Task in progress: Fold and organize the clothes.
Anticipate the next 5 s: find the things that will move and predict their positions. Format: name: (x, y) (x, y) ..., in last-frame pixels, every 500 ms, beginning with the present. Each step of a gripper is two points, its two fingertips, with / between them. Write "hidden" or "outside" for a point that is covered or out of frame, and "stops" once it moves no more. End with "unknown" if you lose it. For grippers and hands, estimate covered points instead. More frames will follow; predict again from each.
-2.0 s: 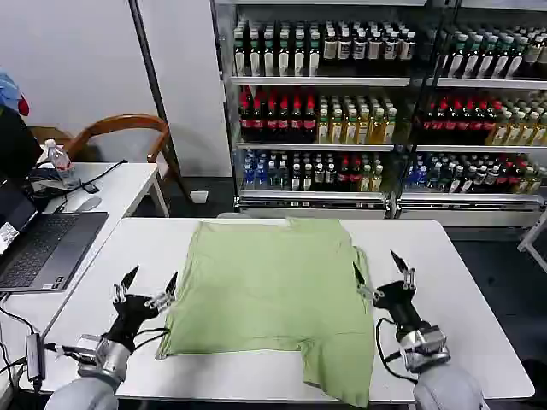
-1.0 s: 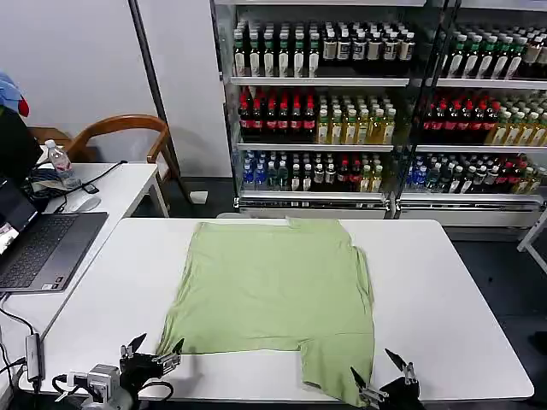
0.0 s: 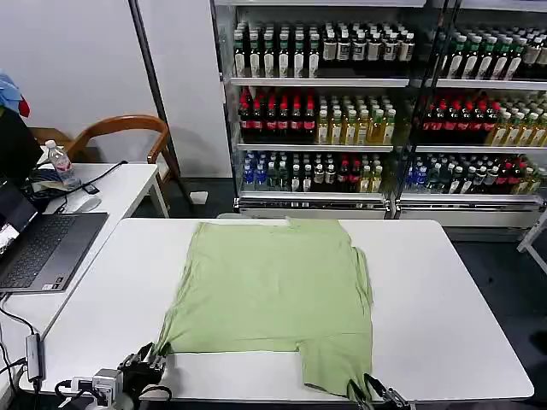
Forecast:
light green t-shirt: (276, 295) (275, 291) (275, 281) (272, 269) (271, 264) (271, 263) (271, 262) (271, 262) (270, 263) (272, 282) (271, 309)
robot's left gripper: (161, 349)/(162, 349) (167, 332)/(168, 333) (180, 297)/(181, 297) (187, 273)/(188, 273) (184, 266)/(189, 266) (167, 265)/(191, 265) (165, 275)/(190, 277) (175, 290)/(177, 290) (177, 295)/(179, 295) (172, 316)/(174, 317) (145, 351)/(175, 355)
robot's right gripper: (357, 381)/(357, 381) (357, 343)/(357, 343) (353, 289)/(353, 289) (346, 258)/(346, 258) (346, 254)/(348, 253) (340, 254)/(365, 247) (345, 279)/(370, 271) (356, 293)/(356, 293) (358, 298)/(358, 298) (371, 323)/(371, 323) (360, 351)/(390, 339)

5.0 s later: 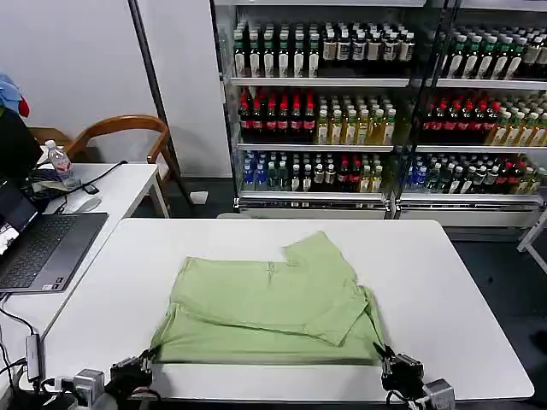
light green t-shirt: (271, 309) (268, 313) (268, 313) (268, 313) (268, 313) (268, 313) (268, 313) (267, 314) (267, 316) stops
robot's left gripper: (145, 351)/(175, 355) (141, 349)/(172, 355) (151, 301)/(179, 305) (162, 270)/(187, 273) (166, 258)/(190, 260) (173, 259)/(196, 262) (185, 260)/(187, 261) (190, 264)/(192, 264) (190, 259)/(191, 259) (187, 266)/(189, 266) (185, 276)/(186, 276)
robot's right gripper: (360, 351)/(390, 339) (363, 339)/(394, 328) (348, 281)/(377, 273) (323, 237)/(348, 233) (310, 229)/(333, 226) (306, 232)/(328, 229) (316, 233)/(316, 233) (317, 234)/(317, 234) (320, 228)/(320, 228) (328, 248)/(328, 248) (337, 265)/(337, 265)

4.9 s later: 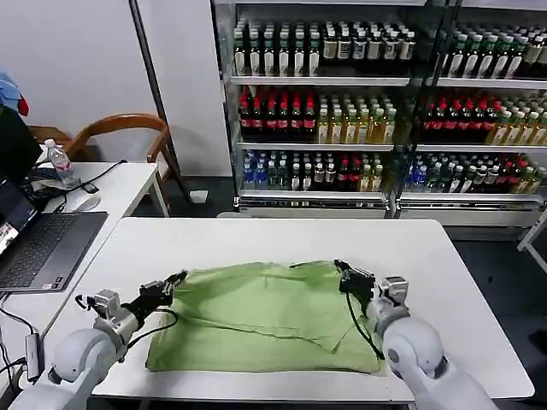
light green t-shirt: (266, 319) (265, 324) (264, 328) (264, 331) (265, 334) (266, 334) (266, 334) (266, 334) (266, 334) (246, 333) (181, 324)
robot's left gripper: (185, 274)/(186, 274) (183, 282)/(184, 282) (174, 285)/(176, 285) (169, 293)/(170, 294) (164, 300)/(166, 300) (155, 309)/(179, 315) (145, 308)/(173, 309) (160, 325)/(161, 325) (170, 330)/(171, 330) (157, 318)/(158, 318) (86, 289)/(87, 289)
robot's right gripper: (336, 262)/(336, 262) (341, 276)/(341, 276) (345, 289)/(345, 289) (344, 302)/(344, 302) (350, 305)/(350, 305) (339, 316)/(368, 311) (355, 304)/(387, 299) (357, 306)/(389, 299) (357, 308)/(389, 302) (359, 304)/(391, 298) (357, 303)/(389, 297)

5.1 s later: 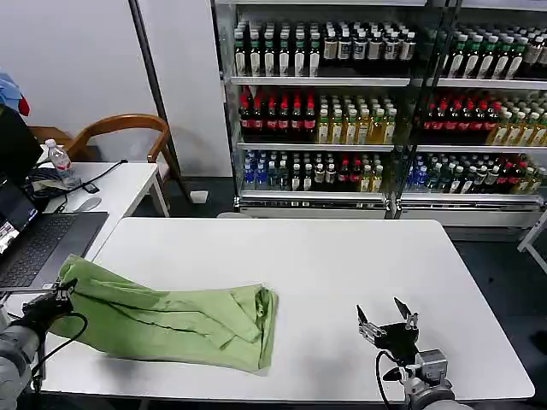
light green t-shirt: (166, 322) (198, 325) (217, 327) (218, 328) (218, 328) (218, 328) (218, 328) (219, 328) (224, 327) (178, 316) (119, 301)
robot's left gripper: (76, 284)/(78, 283) (138, 277)/(139, 277) (219, 290)/(221, 290) (235, 297)/(263, 300) (236, 274)/(264, 278) (175, 293)/(204, 293) (156, 308)/(184, 306) (181, 316)/(182, 316) (188, 317)/(190, 317) (162, 294)/(164, 294) (75, 263)/(76, 263)

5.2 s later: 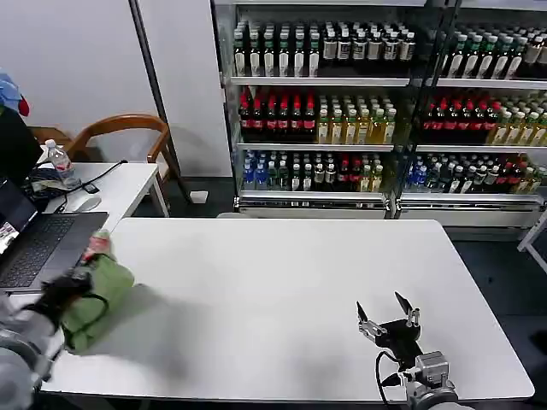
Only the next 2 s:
light green t-shirt: (96, 296) (154, 301) (213, 306) (271, 311) (271, 311)
robot's left gripper: (91, 253)/(93, 253) (223, 285)/(224, 285) (260, 270)/(289, 269) (282, 250)/(313, 250) (188, 241)/(218, 243)
robot's right gripper: (357, 299)/(389, 291) (359, 300)/(391, 292) (367, 287)/(400, 279) (371, 276)/(403, 268) (359, 261)/(391, 253)

